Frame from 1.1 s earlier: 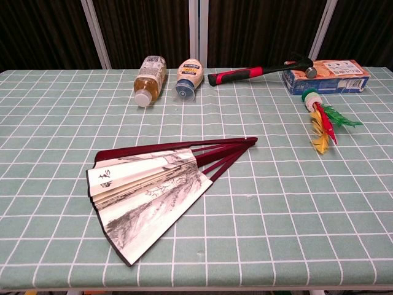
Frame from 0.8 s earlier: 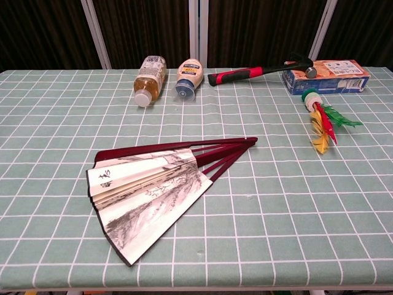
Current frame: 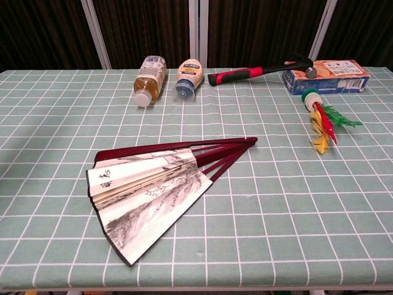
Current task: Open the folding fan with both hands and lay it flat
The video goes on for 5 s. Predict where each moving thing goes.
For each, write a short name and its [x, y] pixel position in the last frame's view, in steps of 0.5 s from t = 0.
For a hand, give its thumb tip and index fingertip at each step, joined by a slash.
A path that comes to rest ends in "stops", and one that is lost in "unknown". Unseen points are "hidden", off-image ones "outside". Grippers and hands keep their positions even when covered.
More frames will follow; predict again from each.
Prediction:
paper folding fan with dark red ribs: [154, 187] [154, 187] [154, 187] [154, 187] [153, 188] [152, 192] [148, 197] [137, 172] [120, 108] [129, 38] [142, 21]
left robot hand: outside [113, 103]/[138, 79] [143, 132]/[165, 112] [153, 148]/[173, 131] [161, 156]/[177, 141] [164, 159]/[176, 146] [162, 161]/[170, 149] [155, 133]/[159, 121] [146, 91]/[147, 79] outside outside
right robot hand: outside outside outside outside outside outside outside outside outside [365, 77]/[322, 61] [302, 43]/[274, 32]

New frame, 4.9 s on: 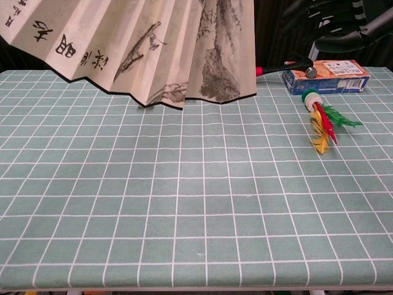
paper folding fan with dark red ribs: [138, 22] [154, 18] [147, 14] [164, 25] [184, 41] [192, 62] [183, 114] [179, 137] [181, 148] [187, 160] [187, 160]
left robot hand: outside outside outside outside [93, 36]/[85, 19] [95, 71]/[94, 55] [96, 110]/[105, 90] [101, 156]/[142, 96] [113, 171]/[154, 103] [118, 148]/[154, 84] outside
right robot hand: [316, 44]/[281, 33] [264, 40]/[255, 28] [251, 29]/[256, 22] [282, 8]/[290, 7] [318, 6]/[326, 6] [327, 25]/[326, 18] [331, 67]/[308, 59] [342, 99]/[310, 71] [368, 121]/[332, 55] outside outside

